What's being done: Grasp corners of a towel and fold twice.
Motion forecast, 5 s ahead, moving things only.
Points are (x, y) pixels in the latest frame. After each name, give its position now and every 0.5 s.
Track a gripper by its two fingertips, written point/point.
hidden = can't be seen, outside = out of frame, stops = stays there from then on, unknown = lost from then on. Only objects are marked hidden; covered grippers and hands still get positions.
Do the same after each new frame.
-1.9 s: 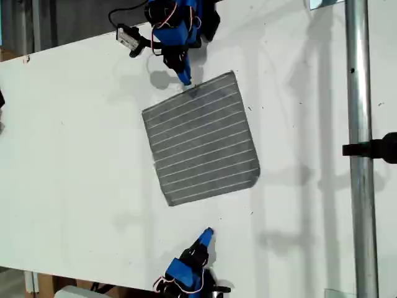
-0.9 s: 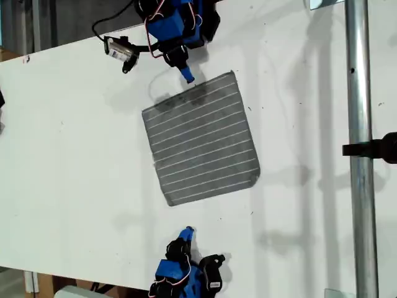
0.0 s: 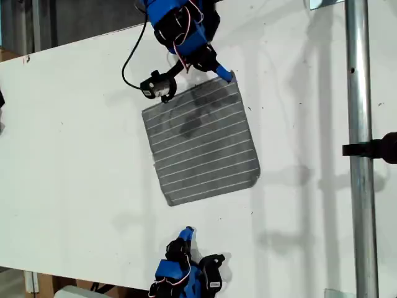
grey striped towel: (201, 139) (201, 139) (201, 139) (203, 143) (203, 143) (203, 143) (203, 143) (203, 143) (203, 143) (210, 148) (218, 155)
robot's left gripper: (190, 226)/(190, 226) (190, 226)/(190, 226) (190, 226)/(190, 226) (190, 226)/(190, 226) (191, 225)/(191, 225) (215, 207)/(215, 207) (227, 193)/(213, 203) (238, 184)/(226, 195) (249, 191)/(240, 201) (240, 196)/(240, 197) (244, 205)/(244, 205)
robot's right gripper: (208, 68)/(222, 79) (217, 75)/(230, 85) (217, 79)/(224, 85) (225, 86)/(226, 87) (224, 88)/(224, 88) (224, 88)/(224, 89) (224, 88)/(224, 89) (224, 89)/(224, 89) (224, 88)/(225, 88) (225, 92)/(225, 92) (255, 110)/(256, 110)

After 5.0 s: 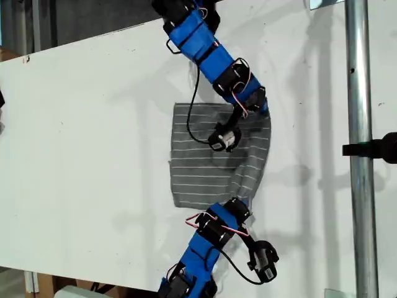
grey striped towel: (218, 155) (193, 156) (176, 153) (178, 156) (178, 158) (178, 158) (178, 158) (179, 165) (191, 120) (187, 134) (189, 146)
robot's left gripper: (244, 205)/(244, 205) (191, 205)/(191, 206) (159, 200)/(158, 201) (175, 204)/(174, 205) (171, 211)/(164, 227) (183, 228)/(180, 231) (192, 228)/(189, 230) (194, 229)/(191, 231) stops
robot's right gripper: (255, 110)/(256, 110) (190, 101)/(190, 101) (150, 96)/(150, 97) (184, 101)/(184, 101) (173, 84)/(176, 94) (184, 72)/(183, 89) (181, 95)/(177, 114) (185, 114)/(183, 127) (187, 69)/(187, 70) (170, 120)/(170, 120) (181, 160)/(181, 161)

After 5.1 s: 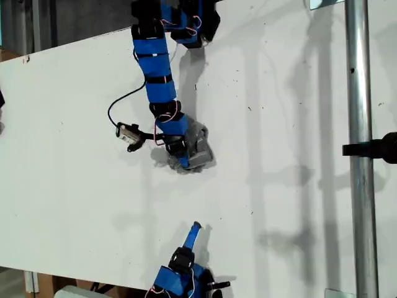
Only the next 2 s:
grey striped towel: (190, 148) (191, 151) (193, 155) stops
robot's right gripper: (183, 164)/(183, 164) (177, 157)/(177, 163) (174, 119)/(174, 125) (186, 80)/(186, 83) (190, 73)/(189, 76)

